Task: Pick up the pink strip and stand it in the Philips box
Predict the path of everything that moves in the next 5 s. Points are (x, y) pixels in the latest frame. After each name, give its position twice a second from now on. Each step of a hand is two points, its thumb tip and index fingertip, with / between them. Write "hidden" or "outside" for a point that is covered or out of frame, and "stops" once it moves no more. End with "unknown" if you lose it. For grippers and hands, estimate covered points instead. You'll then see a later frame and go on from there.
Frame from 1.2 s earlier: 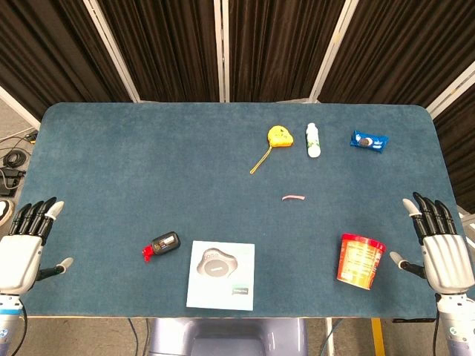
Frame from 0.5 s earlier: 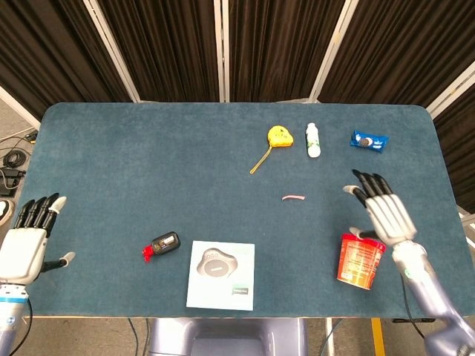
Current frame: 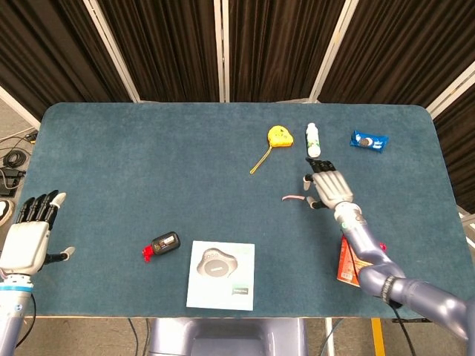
pink strip: (293, 197) (293, 197) (293, 198) (288, 199) (267, 216) (243, 248) (234, 261) stops
left hand: (73, 248)/(65, 194) (74, 247)/(67, 193) (75, 246)/(67, 192) (76, 246)/(69, 192) (79, 247)/(71, 192) (78, 247)/(70, 192) (79, 248)/(71, 193) (87, 245)/(84, 192) (116, 238)/(124, 198) (183, 246)/(203, 239) (217, 267)/(234, 262)
right hand: (308, 198)/(306, 189) (300, 200)/(298, 191) (300, 199)/(299, 193) (294, 199)/(292, 195) (273, 214)/(269, 210) (248, 244)/(243, 239) (239, 257)/(224, 243) (256, 244)/(227, 214) (307, 224)/(283, 185) (373, 240)/(374, 186) (381, 242)/(386, 188)

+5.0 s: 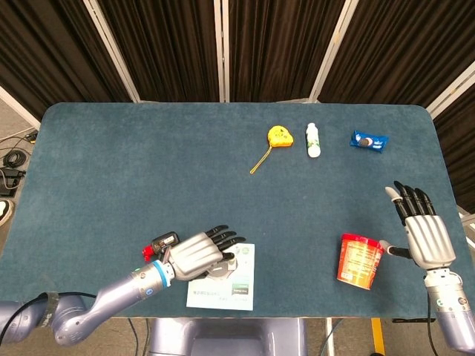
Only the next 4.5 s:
left hand: (217, 267)/(234, 262) (220, 275)/(234, 268) (220, 276)/(232, 268) (218, 275)/(231, 267) (216, 274)/(230, 266) (214, 274)/(227, 266) (212, 272)/(226, 264) (213, 273)/(227, 264) (216, 275)/(229, 267) (207, 257)/(226, 246)
right hand: (381, 242)/(386, 188) (382, 239)/(389, 185) (383, 239)/(390, 185) (384, 237)/(393, 184) (385, 237)/(395, 183) (386, 237)/(396, 182) (386, 237)/(396, 182) (387, 237)/(399, 182) stops

